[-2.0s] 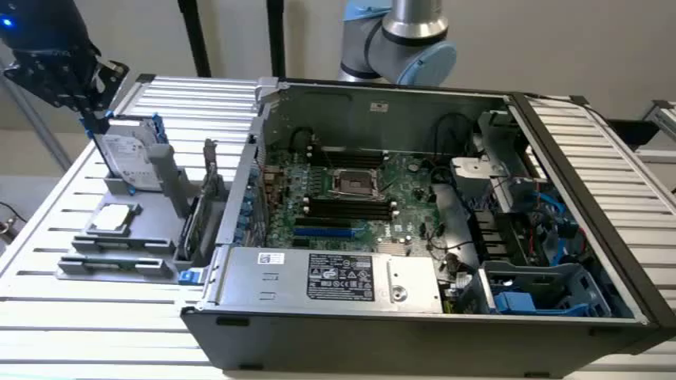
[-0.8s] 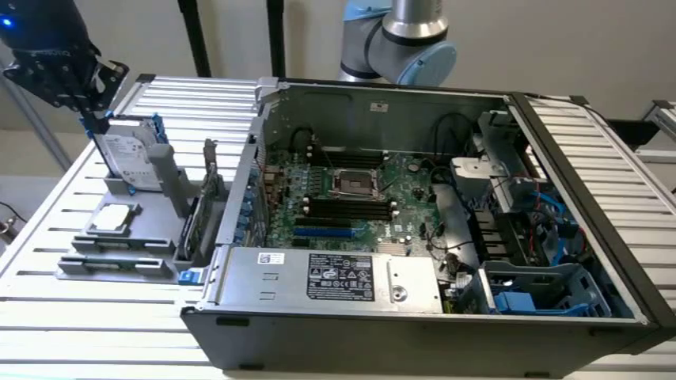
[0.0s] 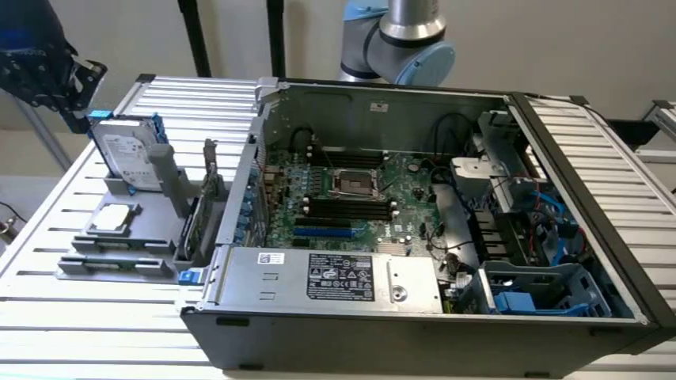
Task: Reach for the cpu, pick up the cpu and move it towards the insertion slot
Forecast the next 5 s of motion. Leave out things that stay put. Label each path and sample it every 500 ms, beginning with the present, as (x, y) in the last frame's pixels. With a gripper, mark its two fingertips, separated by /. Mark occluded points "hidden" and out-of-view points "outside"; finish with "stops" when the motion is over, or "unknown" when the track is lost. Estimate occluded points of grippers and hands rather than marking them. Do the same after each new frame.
black two-finger gripper: (79, 131)/(84, 131) (70, 131)/(75, 131) (65, 131)/(71, 131) (59, 130)/(76, 131) (51, 130)/(83, 131) (44, 129)/(90, 131) (45, 133)/(94, 135) (49, 140)/(96, 142) (51, 147)/(98, 149) (53, 154)/(98, 156) (55, 161)/(99, 164)

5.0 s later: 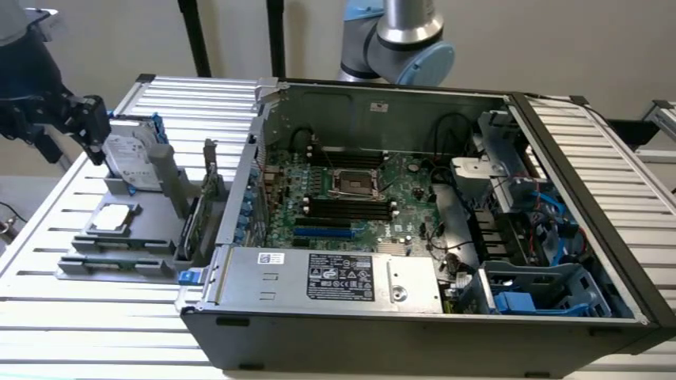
black two-finger gripper: (55, 161)/(99, 164) (58, 167)/(102, 169) (61, 171)/(104, 174) (63, 175)/(108, 178) (67, 180)/(110, 183) (70, 184)/(113, 187) (73, 189)/(115, 192) (77, 193)/(118, 196) (79, 197)/(120, 200) (82, 201)/(122, 204) (84, 205)/(124, 208)

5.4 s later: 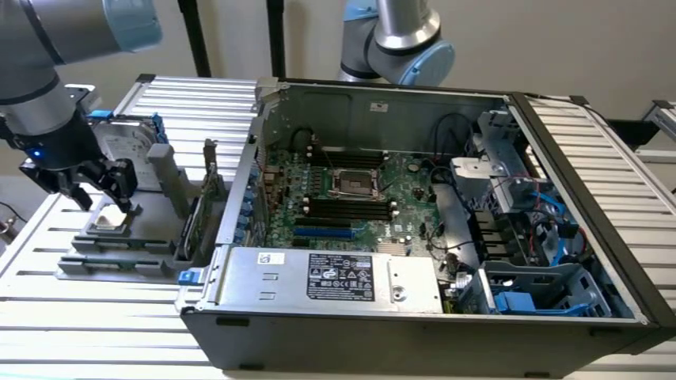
black two-finger gripper: (87, 208)/(126, 211) (88, 210)/(127, 213) (89, 211)/(128, 214) (90, 213)/(129, 216) (92, 215)/(130, 217) (92, 216)/(130, 218) (93, 216)/(131, 218) stops

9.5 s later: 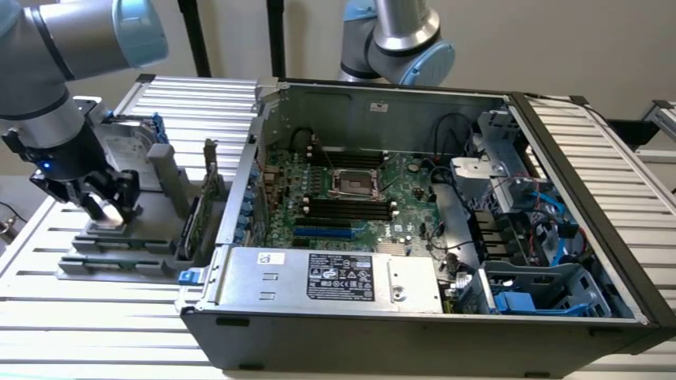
square silver CPU: (111, 216) (110, 213) (108, 208) (105, 203) (97, 192) (92, 182) (90, 171) (93, 160) (102, 149) (113, 139) (126, 132)
black two-finger gripper: (97, 217)/(128, 220) (96, 214)/(127, 217) (93, 210)/(125, 212) (90, 205)/(121, 207) (82, 195)/(115, 197) (76, 185)/(111, 187) (74, 174)/(110, 176) (78, 163)/(113, 165) (87, 152)/(124, 154) (98, 142)/(136, 144) (110, 134)/(149, 137)

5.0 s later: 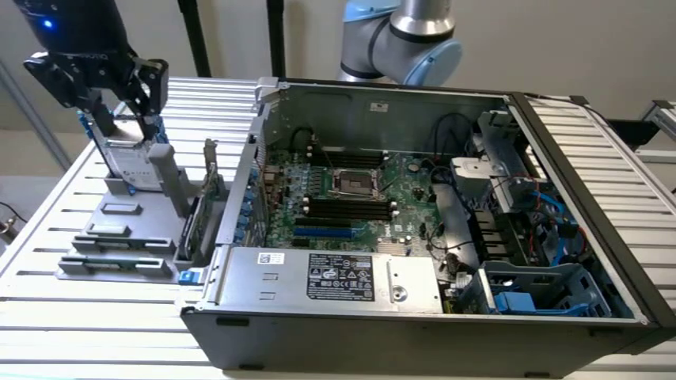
square silver CPU: (126, 132) (144, 130) (162, 129) (181, 128) (199, 126) (218, 123) (236, 123) (255, 123) (274, 123) (292, 123) (310, 123)
black two-finger gripper: (110, 134)/(149, 137) (127, 133)/(167, 136) (145, 131)/(185, 134) (163, 130)/(203, 132) (180, 128)/(221, 130) (198, 127)/(239, 129) (216, 126)/(257, 129) (235, 127)/(275, 130) (253, 127)/(294, 130) (271, 127)/(312, 130) (290, 127)/(330, 131)

